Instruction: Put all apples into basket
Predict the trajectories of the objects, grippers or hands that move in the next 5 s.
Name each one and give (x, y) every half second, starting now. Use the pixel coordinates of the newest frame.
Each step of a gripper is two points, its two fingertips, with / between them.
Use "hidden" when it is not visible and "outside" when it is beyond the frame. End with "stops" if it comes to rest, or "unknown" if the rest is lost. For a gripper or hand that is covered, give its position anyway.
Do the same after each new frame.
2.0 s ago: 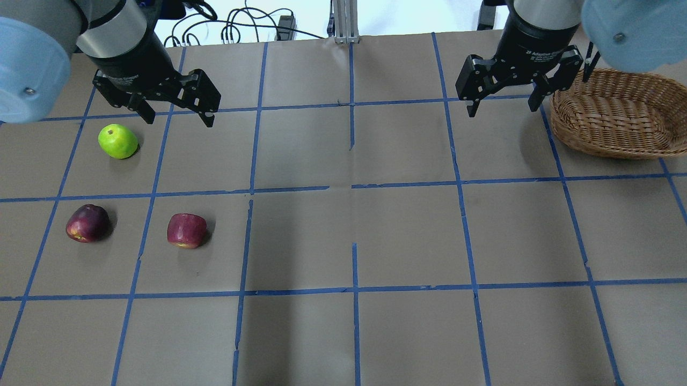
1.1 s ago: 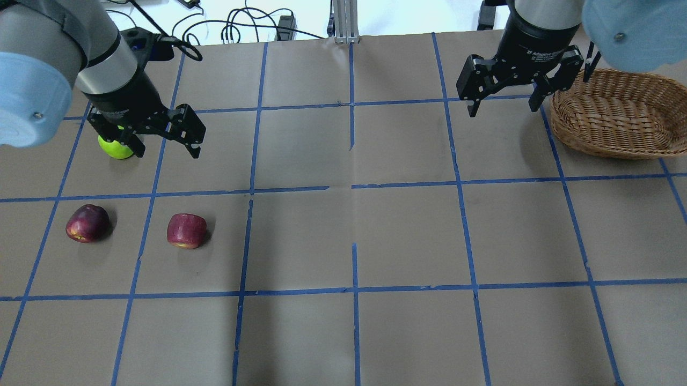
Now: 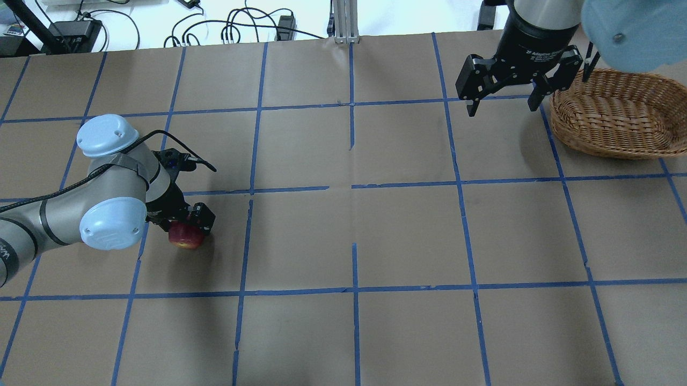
red apple: (187, 231) (187, 231) (200, 207) (281, 184) (341, 177) (349, 177) stops
robot's left gripper: (171, 228)/(207, 232) (174, 227)/(209, 230) (185, 204)/(216, 201) (268, 189)/(297, 176) (328, 186)/(351, 168) (332, 186)/(360, 163) (279, 167)/(313, 148) (149, 155)/(191, 154) (62, 186)/(101, 193) (61, 215)/(96, 223) (73, 220)/(106, 229)
robot's right gripper: (472, 112)/(528, 108) (472, 112)/(528, 108) (472, 112)/(528, 108) (472, 112)/(528, 108) (473, 112)/(530, 108) (474, 111)/(530, 107) (473, 117)/(528, 113) (430, 132)/(481, 129) (378, 152)/(422, 145) (329, 176)/(367, 163) (323, 184)/(356, 167)

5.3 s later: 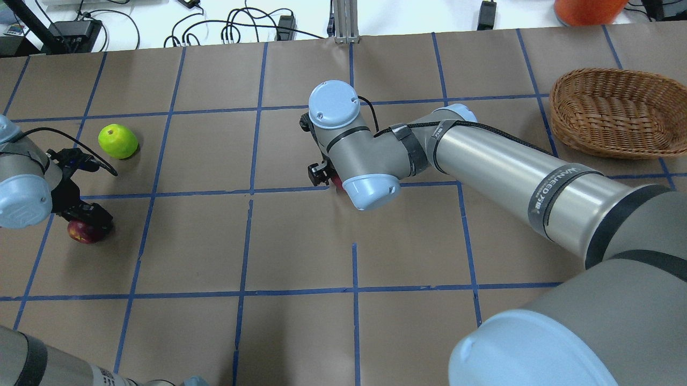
red apple: (348, 178) (354, 179) (361, 179) (371, 180) (381, 178) (419, 162) (526, 124) (607, 110) (642, 119) hidden hidden
dark red apple: (89, 225) (102, 207) (145, 184) (222, 170) (263, 172) (295, 174) (336, 178) (351, 181) stops
robot's left gripper: (77, 222)/(109, 230) (79, 217)/(108, 223) (134, 181)/(166, 180) (216, 173)/(249, 163) (252, 179)/(285, 167) (275, 181)/(306, 166) (331, 188)/(357, 169) (332, 188)/(362, 165) (261, 155)/(297, 138) (137, 131)/(178, 128) (89, 127)/(123, 134)
robot's right gripper: (328, 181)/(360, 164) (339, 177)/(370, 157) (344, 179)/(375, 159) (353, 177)/(387, 166) (364, 186)/(390, 179) (395, 166)/(423, 161) (513, 121)/(541, 113) (623, 102)/(649, 88) (640, 120)/(665, 106) (638, 115)/(674, 96) (518, 89)/(559, 78)

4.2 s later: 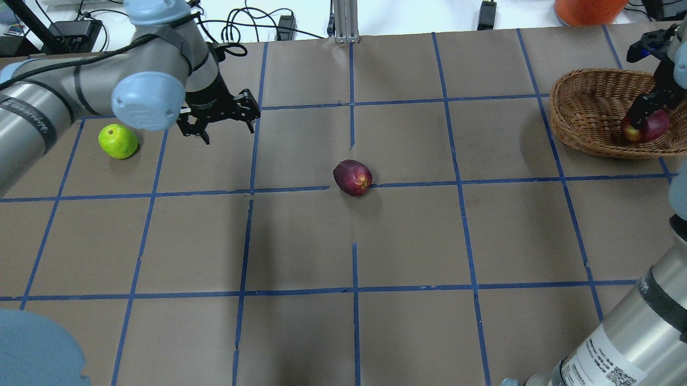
red apple: (645, 125) hidden hidden (647, 135) (647, 135) (647, 135) (647, 135) (647, 135) (648, 135) (653, 135) (658, 134)
dark red apple: (353, 177) (353, 177) (353, 177) (353, 177) (351, 180) (350, 184) (353, 182) (440, 145) (537, 106) (568, 115) (599, 125)
green apple: (118, 142) (118, 142) (118, 142) (118, 142) (119, 142) (119, 136) (134, 133) (205, 150) (283, 169) (308, 174) (333, 179)
robot's left gripper: (211, 142)/(251, 131) (108, 129)/(146, 132) (91, 130)/(124, 137) (98, 135)/(130, 141) (108, 141)/(138, 147) (111, 139)/(138, 144) (121, 136)/(153, 135) (167, 155)/(202, 146) (277, 181)/(311, 166) (328, 188)/(357, 171) (335, 190)/(365, 172)
robot's right gripper: (638, 124)/(670, 107) (609, 102)/(648, 86) (455, 97)/(494, 83) (359, 147)/(392, 125) (347, 178)/(373, 153) (334, 193)/(360, 169) (337, 193)/(360, 173) (373, 157)/(398, 141) (535, 110)/(563, 97) (614, 123)/(639, 110) (616, 117)/(647, 102)

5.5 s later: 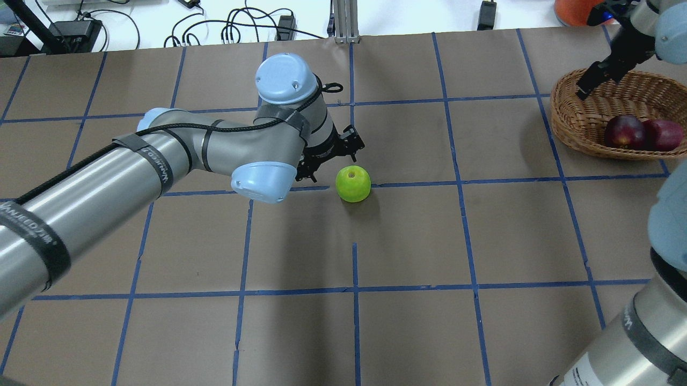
green apple: (353, 183) (353, 183) (353, 183) (353, 180) (352, 177) (351, 177) (363, 160) (385, 131) (517, 83) (611, 94) (613, 104)
robot's left gripper: (315, 178)/(351, 160) (257, 169)/(303, 155) (168, 152)/(222, 151) (157, 145)/(211, 146) (156, 140)/(211, 141) stops
robot's right gripper: (579, 96)/(611, 80) (462, 110)/(500, 98) (353, 148)/(393, 139) (314, 178)/(352, 169) (330, 172)/(366, 161) (332, 177)/(368, 166) (333, 180)/(366, 170) (366, 135)/(399, 129) (503, 85)/(535, 72) (594, 100)/(621, 85) (597, 109)/(624, 94)

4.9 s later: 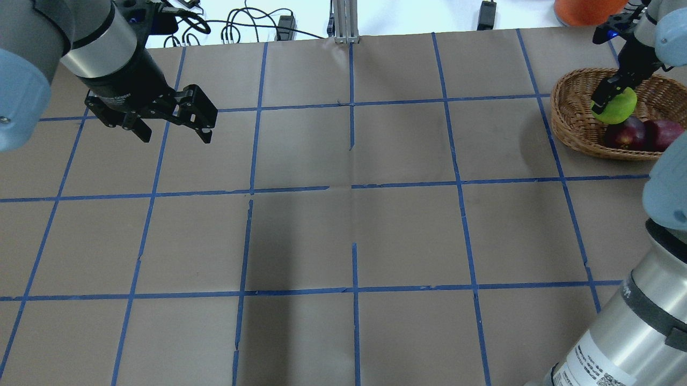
green apple: (615, 104) (606, 104) (588, 106) stops
robot's right gripper: (598, 110)/(623, 96) (593, 100)/(623, 83) (520, 80)/(557, 64) (423, 114)/(467, 100) (436, 116)/(483, 104) (443, 115)/(491, 104) (445, 113)/(495, 104) (449, 112)/(499, 104) (451, 112)/(501, 104) (451, 111)/(501, 103) (452, 106)/(502, 97)

